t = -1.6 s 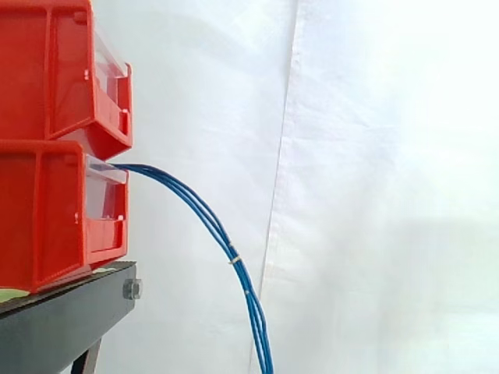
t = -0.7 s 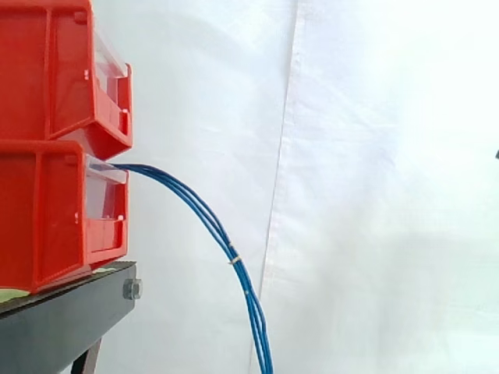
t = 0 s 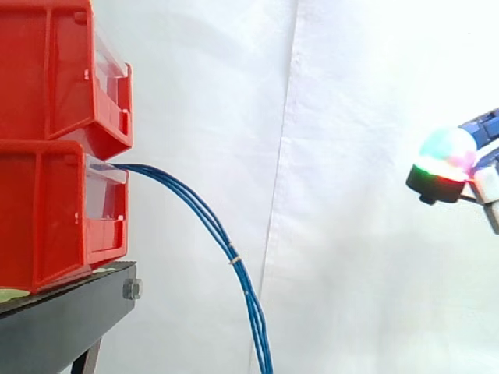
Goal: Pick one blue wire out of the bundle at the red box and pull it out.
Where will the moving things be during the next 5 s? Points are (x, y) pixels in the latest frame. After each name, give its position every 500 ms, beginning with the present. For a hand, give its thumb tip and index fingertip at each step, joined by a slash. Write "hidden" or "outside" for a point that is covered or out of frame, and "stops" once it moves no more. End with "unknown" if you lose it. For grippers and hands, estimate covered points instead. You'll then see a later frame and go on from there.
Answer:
robot hand with glowing fingertips: (497, 90)/(441, 162) (481, 101)/(407, 176) (463, 113)/(372, 189) (461, 121)/(371, 196) (460, 128)/(373, 202) (446, 148)/(362, 218) (403, 172)/(333, 238) (345, 194)/(284, 255) (304, 204)/(244, 264) (290, 212)/(231, 272) (276, 220)/(218, 279)

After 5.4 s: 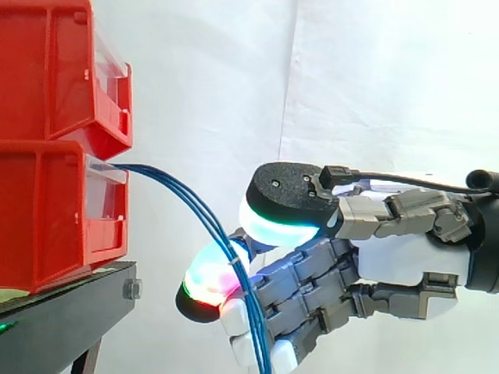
blue wire: (224, 238) (224, 238) (224, 238) (225, 237) (239, 226) (253, 230) (278, 200) (304, 171) (317, 149) (310, 140) (304, 133)
blue wire: (219, 240) (219, 240) (219, 240) (219, 240) (234, 229) (247, 232) (274, 203) (302, 175) (316, 154) (309, 144) (293, 146)
blue wire: (226, 235) (226, 235) (226, 235) (226, 235) (242, 224) (255, 228) (280, 198) (305, 168) (316, 144) (308, 131) (286, 132)
robot hand with glowing fingertips: (264, 225)/(211, 282) (260, 227)/(207, 282) (257, 243)/(209, 282) (253, 249)/(205, 274) (274, 170)/(198, 239) (274, 217)/(225, 259) (347, 208)/(293, 246) (420, 199)/(361, 232) (470, 179)/(413, 211) (486, 144)/(442, 181) (497, 113)/(469, 155)

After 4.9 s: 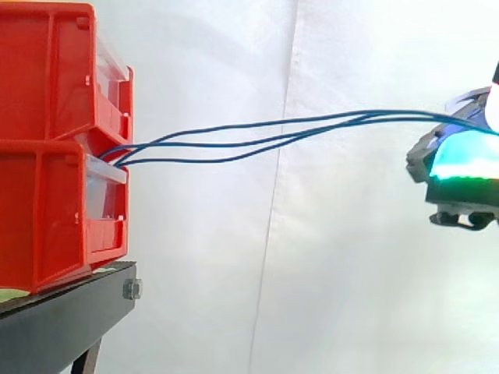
blue wire: (304, 132) (304, 137) (303, 141) (304, 142) (304, 142) (303, 137) (297, 121) stops
blue wire: (304, 136) (247, 185) (190, 234) (184, 244) (190, 245) (191, 247) (190, 248) stops
blue wire: (301, 120) (228, 178) (155, 236) (150, 249) (161, 251) (165, 251) (168, 251) (171, 251) stops
robot hand with glowing fingertips: (497, 115)/(465, 157) (497, 105)/(481, 147) (497, 95)/(496, 137) (497, 90)/(497, 132) (497, 87)/(497, 130) (494, 84)/(487, 126) (474, 82)/(438, 121) (464, 103)/(428, 140) (461, 108)/(423, 145) stops

